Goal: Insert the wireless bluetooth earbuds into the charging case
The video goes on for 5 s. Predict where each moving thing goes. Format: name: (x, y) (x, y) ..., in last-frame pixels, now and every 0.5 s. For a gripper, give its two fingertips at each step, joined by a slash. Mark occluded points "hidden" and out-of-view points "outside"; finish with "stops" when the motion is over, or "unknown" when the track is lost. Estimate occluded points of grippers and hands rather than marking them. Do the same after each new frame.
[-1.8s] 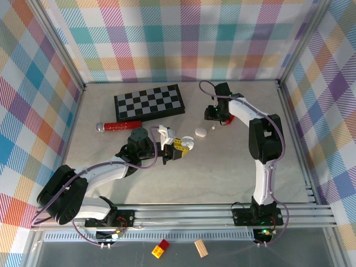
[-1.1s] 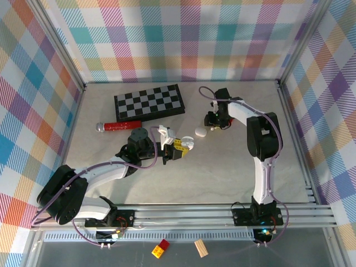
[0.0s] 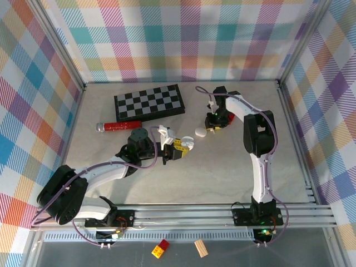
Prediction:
white charging case: (187, 143) (187, 143) (187, 143) (188, 141) (190, 137) (192, 134) stops
white earbud: (213, 131) (214, 130) (214, 130) (215, 130) hidden (201, 123) (197, 127) (195, 128) (194, 130) (193, 131) (192, 132)
robot's left gripper: (187, 147)/(188, 149) (187, 147)/(188, 149) (187, 147)/(188, 149) (188, 145)/(188, 148) (189, 141)/(190, 143) (191, 138)/(192, 140) stops
robot's right gripper: (208, 129)/(213, 129) (209, 131)/(213, 130) (211, 130)/(213, 130) (215, 123)/(217, 123) (210, 120)/(212, 119) (202, 125)/(204, 123) (197, 128)/(199, 126) (195, 129)/(197, 127) (193, 130)/(195, 129) (193, 133)/(194, 131) (193, 136)/(196, 133)

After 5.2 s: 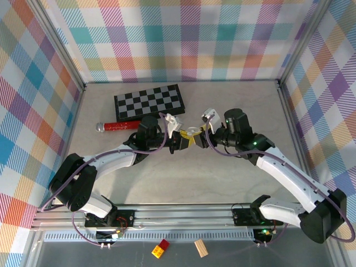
white charging case: (192, 133) (192, 133) (192, 132) (192, 132) (192, 132) (190, 132) (180, 126) (142, 106) (113, 103) stops
white earbud: (192, 132) (192, 132) hidden hidden hidden hidden (180, 127) (142, 107) (112, 104) stops
robot's left gripper: (192, 138)/(193, 140) (192, 137)/(193, 139) (192, 137)/(193, 139) (192, 137)/(193, 139) (192, 137)/(193, 139) (190, 138)/(191, 140) (183, 130)/(185, 132) (144, 110)/(147, 111) (116, 107)/(118, 106) stops
robot's right gripper: (193, 136)/(199, 130) (193, 133)/(202, 128) (193, 131)/(201, 127) (193, 131)/(202, 126) (192, 129)/(204, 124) (193, 130)/(205, 125) (194, 125)/(206, 120) (173, 135)/(184, 132) (144, 145)/(152, 138) (143, 148)/(150, 143) (145, 148)/(148, 145)

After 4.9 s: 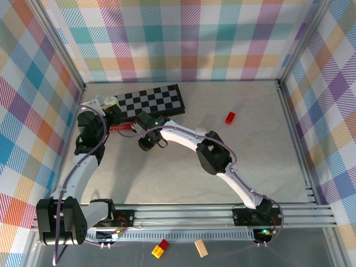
white charging case: (111, 102) (111, 102) (124, 104) (141, 109) (159, 118) (154, 117) (150, 117) (150, 117) (150, 117) (153, 117) (167, 119)
white earbud: (110, 103) (110, 103) (123, 105) (140, 110) (158, 119) (153, 119) (150, 118) (150, 118) (150, 118) (152, 118) (167, 120)
robot's left gripper: (114, 105)/(116, 105) (114, 105)/(116, 105) (119, 107)/(121, 106) (147, 114)/(150, 115) (160, 121)/(162, 123) (151, 120)/(153, 121) (151, 121)/(153, 122) (151, 121)/(153, 122) (151, 121)/(153, 123) (151, 120)/(154, 122) (169, 124)/(171, 126)
robot's right gripper: (144, 148)/(148, 144) (148, 148)/(150, 146) (173, 156)/(176, 154) (203, 163)/(207, 162) (203, 165)/(211, 162) (203, 165)/(209, 160) (206, 166)/(210, 161) (206, 167)/(210, 163) (207, 166)/(209, 164) (205, 155)/(208, 153) (203, 134)/(206, 133)

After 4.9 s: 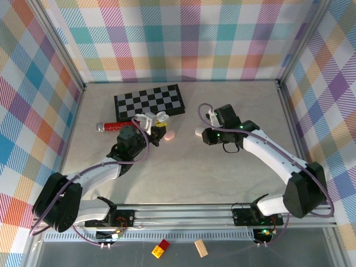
white charging case: (162, 117) (186, 125) (189, 124) (192, 123) stops
white earbud: (162, 118) (185, 126) hidden hidden hidden hidden hidden hidden hidden hidden hidden
robot's left gripper: (164, 122)/(166, 123) (185, 130)/(187, 132) (193, 129)/(196, 131) stops
robot's right gripper: (204, 138)/(207, 137) (198, 124)/(200, 123) (195, 121)/(197, 121) (194, 122)/(196, 122) (194, 122)/(196, 122) (195, 121)/(197, 122) (196, 122)/(197, 122) (196, 122)/(198, 122) (195, 123)/(197, 123) stops

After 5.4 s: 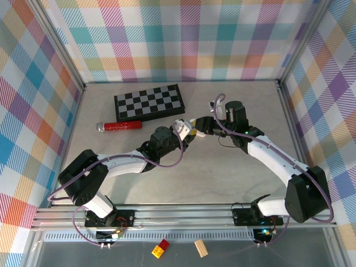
robot's right gripper: (193, 124)/(195, 124) (195, 122)/(197, 123) (196, 123)/(198, 123) (196, 123)/(198, 123) (196, 123)/(198, 123) (196, 124)/(198, 124) (196, 125)/(200, 125) (195, 124)/(202, 125) (199, 122)/(202, 122) (199, 125)/(201, 125) (196, 127)/(199, 128)

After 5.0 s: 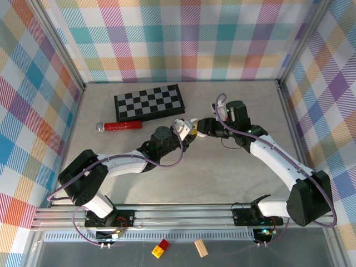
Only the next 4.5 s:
white charging case: (195, 124) (195, 129) (195, 130) (195, 130) (192, 138) (192, 138) (192, 139) (193, 138) (199, 131) (194, 136)
robot's left gripper: (194, 128)/(196, 131) (193, 132)/(195, 134) (193, 133)/(195, 135) (192, 132)/(194, 135) (191, 139)/(192, 142) (190, 144)/(191, 147) (191, 142)/(192, 145) (191, 141)/(192, 146) (178, 135)/(188, 151) (172, 137)/(183, 151)
robot's right gripper: (196, 126)/(199, 127) (197, 120)/(206, 122) (193, 122)/(202, 125) (195, 126)/(204, 128) (201, 131)/(209, 120) (196, 144)/(197, 132) (193, 147)/(194, 138) (193, 143)/(194, 141) (201, 134)/(202, 132) (194, 137)/(196, 138)

